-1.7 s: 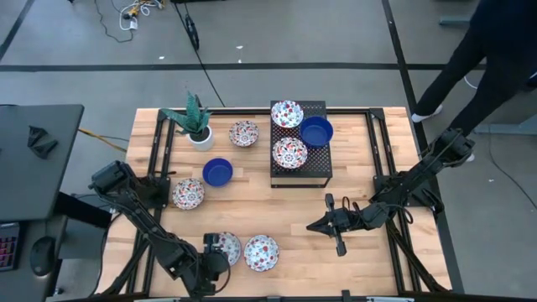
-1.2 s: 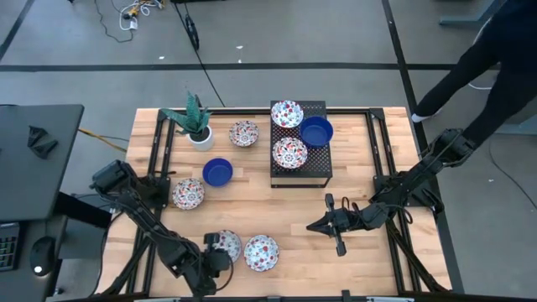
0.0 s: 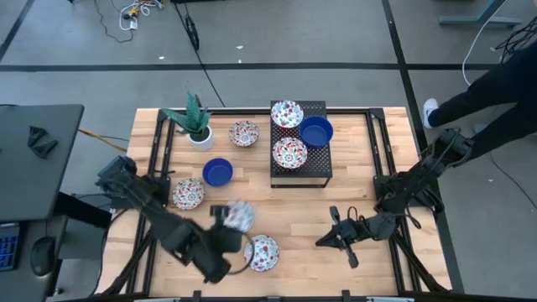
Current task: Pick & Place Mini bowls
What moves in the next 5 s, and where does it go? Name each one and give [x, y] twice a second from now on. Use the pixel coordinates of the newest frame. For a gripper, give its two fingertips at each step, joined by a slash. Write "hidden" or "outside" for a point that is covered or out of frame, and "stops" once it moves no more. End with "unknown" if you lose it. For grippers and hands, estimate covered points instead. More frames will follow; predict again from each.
white floral bowl with red outside: [237, 217] [286, 121] [289, 104] [289, 105] [288, 108] stops
robot's left gripper: [238, 232]/[238, 233] [288, 137]/[288, 138] [288, 117]/[288, 118] [287, 118]/[287, 119] [286, 120]/[286, 121] [285, 123]/[285, 124] [286, 120]/[285, 126] [287, 123]/[287, 125] [289, 123]/[289, 124] [273, 134]/[273, 134] [241, 179]/[241, 179]
robot's right gripper: [316, 245]/[315, 244] [314, 237]/[314, 236] stops

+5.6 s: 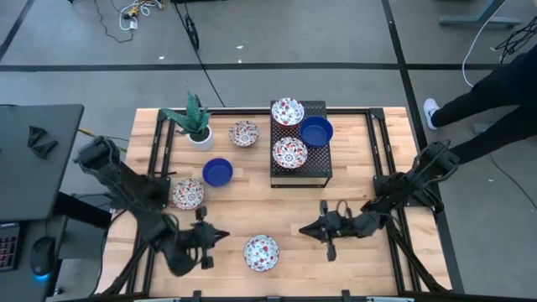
red and black patterned bowl: [188, 194] [188, 194] [188, 194] [188, 194] [188, 193] [187, 193] [190, 197] [205, 203] [250, 180] [294, 157] [291, 146]
robot's left gripper: [230, 234]/[230, 234] [219, 236]/[219, 236] [195, 208]/[202, 215] [194, 197]/[202, 204] [197, 198]/[203, 202] [198, 199]/[202, 202] [199, 204]/[200, 204] [224, 222]/[224, 223] [270, 212]/[270, 212] [287, 170]/[287, 171] [287, 158]/[286, 159]
robot's right gripper: [300, 232]/[300, 231] [270, 240]/[270, 234] [267, 237]/[266, 229] [268, 237]/[267, 229] [268, 237]/[268, 229] [269, 238]/[268, 230] [286, 252]/[284, 243] [310, 272]/[307, 263] [321, 272]/[318, 263] stops

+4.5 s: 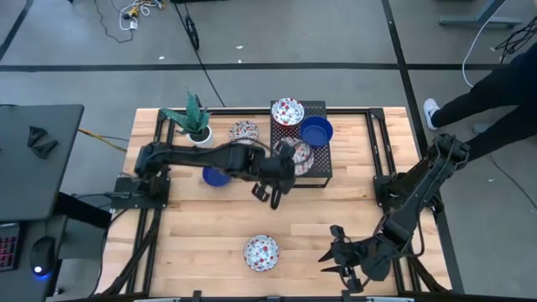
red and black patterned bowl: [294, 157] [291, 146] [290, 149] stops
robot's left gripper: [287, 170]/[287, 171] [287, 158]/[286, 159] [286, 160]/[286, 162] [288, 157]/[285, 166] [287, 163]/[286, 168] [287, 166]/[286, 170] [263, 163]/[261, 176] [224, 185]/[225, 193] [225, 212]/[226, 218] [230, 214]/[231, 220] [231, 213]/[232, 218]
robot's right gripper: [321, 271]/[319, 263] [322, 271]/[320, 262] [322, 271]/[320, 262] [322, 271]/[320, 262] [322, 271]/[320, 262] [322, 271]/[320, 262] [314, 257]/[313, 248] [307, 253]/[306, 245] [292, 250]/[290, 243] [283, 267]/[275, 259] [279, 260]/[274, 256]

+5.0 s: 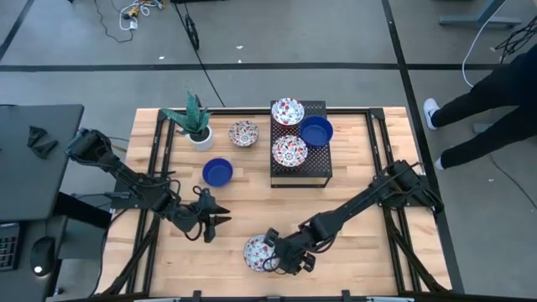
white floral bowl with red outside: [261, 253] [260, 246] [267, 194] [276, 131] [281, 123] [286, 115] [288, 111] stops
robot's left gripper: [231, 213]/[232, 218] [231, 212]/[232, 218] [231, 212]/[232, 218] [231, 210]/[233, 215] [231, 209]/[233, 215] [232, 209]/[233, 215] [232, 208]/[233, 214] [232, 208]/[233, 214] [232, 208]/[233, 214] [235, 199]/[237, 205] [235, 186]/[237, 192]
robot's right gripper: [279, 260]/[274, 256] [275, 253]/[275, 253] [283, 250]/[283, 250] [282, 152]/[282, 152] [292, 115]/[292, 115] [292, 121]/[292, 121] [290, 123]/[291, 117] [289, 120]/[289, 120] [294, 123]/[294, 122] [283, 146]/[283, 146] [300, 234]/[300, 234]

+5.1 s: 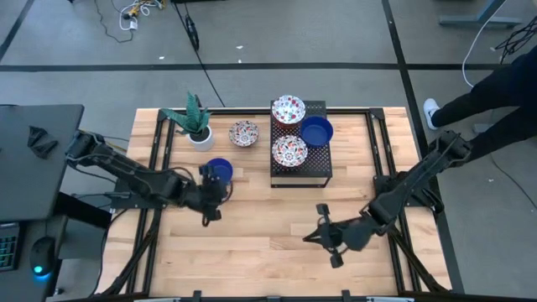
blue bowl: [217, 172] [217, 172] [225, 188] [250, 213] [283, 237] [296, 205] [309, 173] [319, 145] [317, 131] stops
robot's left gripper: [228, 185]/[229, 192] [221, 185]/[222, 194] [225, 194]/[225, 195] [248, 237]/[248, 237] [276, 254]/[276, 254] [279, 250]/[278, 251] [278, 239]/[273, 252] [279, 233]/[277, 244] [280, 233]/[277, 244] [280, 233]/[277, 244] [277, 226]/[276, 237]
robot's right gripper: [303, 239]/[303, 239] [304, 235]/[304, 235] [304, 235]/[304, 235] [297, 248]/[295, 241] [293, 260]/[287, 249] [293, 255]/[292, 253] [319, 256]/[319, 255] [314, 158]/[314, 158] [314, 140]/[314, 140] [312, 140]/[313, 137] [318, 144]/[319, 136]

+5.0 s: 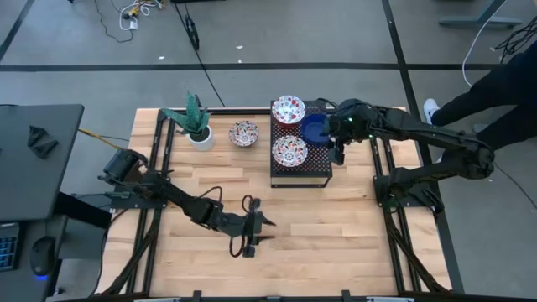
red and black patterned bowl: [243, 133] [244, 133] [245, 133] [244, 137] [246, 151] [261, 197] [276, 201] [293, 143] [293, 143] [291, 146] [291, 148]
robot's left gripper: [277, 226]/[276, 237] [244, 177]/[247, 187] [245, 147]/[246, 155] [244, 143]/[246, 149] [246, 163]/[246, 165] [242, 219]/[242, 220] [280, 224]/[279, 224] [288, 160]/[288, 161] [287, 157]/[287, 158] [288, 160]/[288, 161] [289, 162]/[288, 164]
robot's right gripper: [318, 144]/[319, 136] [311, 217]/[310, 213] [314, 245]/[313, 244] [310, 246]/[310, 245] [310, 246]/[310, 245] [308, 242]/[308, 241] stops

